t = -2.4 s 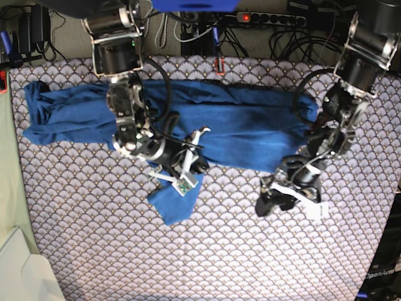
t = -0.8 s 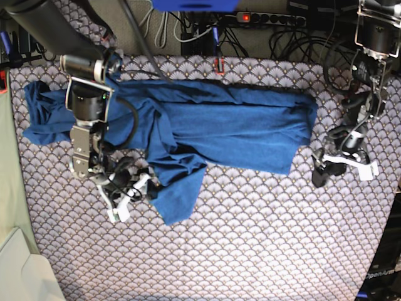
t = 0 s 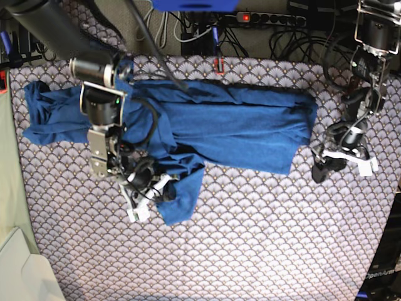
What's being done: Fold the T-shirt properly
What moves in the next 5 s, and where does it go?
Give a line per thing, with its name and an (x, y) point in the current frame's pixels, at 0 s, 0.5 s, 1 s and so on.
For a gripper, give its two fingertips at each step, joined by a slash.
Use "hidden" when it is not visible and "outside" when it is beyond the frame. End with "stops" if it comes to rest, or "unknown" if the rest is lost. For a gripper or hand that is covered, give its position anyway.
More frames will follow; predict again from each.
robot's left gripper: (331, 173)/(314, 182) (349, 178)/(333, 188) (369, 169)/(355, 182) (371, 168)/(357, 182) (367, 163)/(351, 177) (356, 157)/(341, 171) (311, 154)/(293, 164) (319, 145)/(293, 152) (315, 133)/(287, 140) (301, 138)/(272, 142) (288, 138)/(259, 143)
robot's right gripper: (175, 195)/(171, 195) (193, 199)/(192, 199) (222, 186)/(221, 187) (267, 145)/(266, 146) (276, 131)/(269, 143) (237, 152)/(224, 168) (185, 156)/(169, 167) (181, 155)/(166, 166) (180, 155)/(164, 166) (176, 156)/(161, 167) (163, 165)/(147, 175)

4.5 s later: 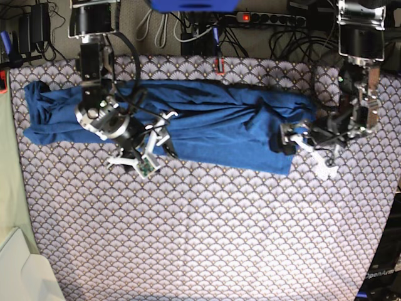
blue T-shirt: (176, 122) (175, 122) (174, 122) (170, 121) (168, 121) (162, 121) (154, 121) (142, 120) (126, 118) (123, 117) (120, 117)
robot's left gripper: (299, 137)/(269, 142) (286, 138)/(258, 142) (277, 136)/(249, 140) (258, 130)/(252, 131) (255, 134)/(251, 135) (254, 147)/(250, 147) (245, 151)/(241, 151) (212, 140)/(208, 143) (170, 137)/(165, 139) (157, 138)/(151, 140) (148, 138)/(143, 140)
robot's right gripper: (176, 156)/(161, 168) (163, 164)/(147, 175) (164, 164)/(148, 175) (163, 164)/(148, 175) (162, 164)/(147, 175) (144, 162)/(144, 162) (106, 145)/(105, 145) (106, 143)/(105, 144) (106, 144)/(105, 144) (99, 145)/(98, 146) (72, 160)/(72, 161)

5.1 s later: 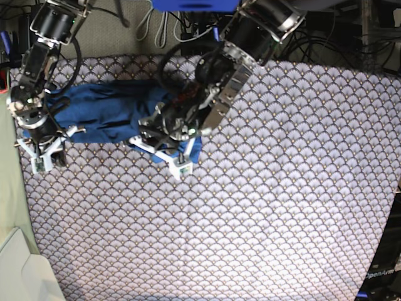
robot's left gripper: (150, 137)/(145, 139) (141, 139)/(135, 140) (134, 137)/(129, 137) (131, 131)/(123, 130) (137, 144)/(123, 150) (137, 141)/(122, 145) (140, 148)/(127, 148) (117, 137)/(97, 142) (142, 160)/(127, 163) (236, 183)/(232, 186) (264, 173)/(264, 173)
robot's right gripper: (66, 163)/(65, 164) (65, 161)/(64, 162) (65, 161)/(64, 161) (67, 160)/(66, 160) (67, 160)/(67, 160) (70, 159)/(69, 160) (75, 159)/(74, 159) (74, 158)/(73, 159) (72, 160)/(72, 160) (85, 184)/(84, 185) (152, 173)/(151, 173)

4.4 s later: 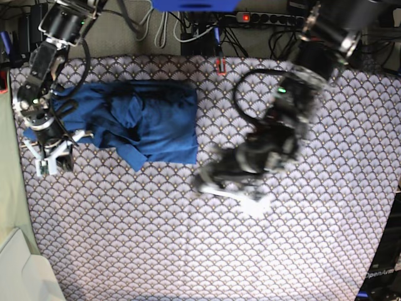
blue T-shirt: (119, 119) (119, 119) (118, 119) (118, 119) (118, 119) (118, 119) (118, 119) (119, 119) (117, 120) (123, 123) (136, 124)
robot's left gripper: (210, 184)/(203, 189) (261, 177)/(261, 178) (270, 174)/(270, 175) (272, 173)/(271, 174) (271, 161)/(268, 163) (262, 155)/(249, 169) (258, 155)/(245, 169) (258, 154)/(245, 168) (261, 154)/(248, 168) (263, 153)/(251, 167) (289, 144)/(279, 160)
robot's right gripper: (74, 172)/(74, 172) (151, 180)/(150, 180) (143, 144)/(142, 144) (74, 146)/(73, 146) (46, 143)/(39, 141) (50, 120)/(30, 117) (48, 113)/(30, 110) (58, 115)/(40, 112) (52, 112)/(50, 112) (46, 136)/(44, 136) (110, 148)/(108, 148)

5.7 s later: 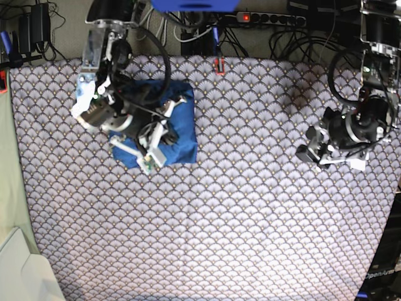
robot's right gripper: (174, 137)/(172, 138) (203, 122)/(191, 132) (133, 160)/(123, 166) (119, 138)/(103, 145) (124, 117)/(108, 122) (167, 115)/(152, 123) (193, 116)/(178, 130) (182, 150)/(164, 165) (175, 154)/(158, 167) (174, 156)/(160, 165) (171, 163)/(170, 164)

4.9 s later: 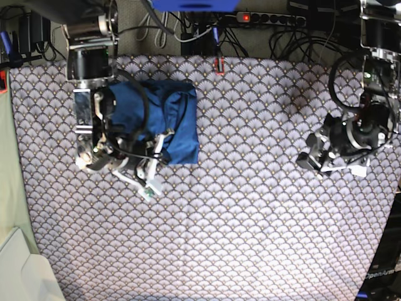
robot's left gripper: (307, 149)/(298, 165) (307, 147)/(298, 164) (307, 144)/(298, 161) (306, 145)/(297, 161) (286, 147)/(277, 164) (278, 146)/(268, 163) (237, 132)/(224, 146) (221, 128)/(217, 133) (203, 123)/(203, 123) (205, 128)/(204, 129) (216, 126)/(215, 126)
robot's right gripper: (168, 158)/(167, 159) (201, 165)/(200, 166) (203, 160)/(202, 161) (202, 169)/(185, 187) (134, 151)/(133, 151) (145, 134)/(144, 134) (129, 162)/(128, 162) (96, 152)/(96, 152) (97, 145)/(97, 145) stops

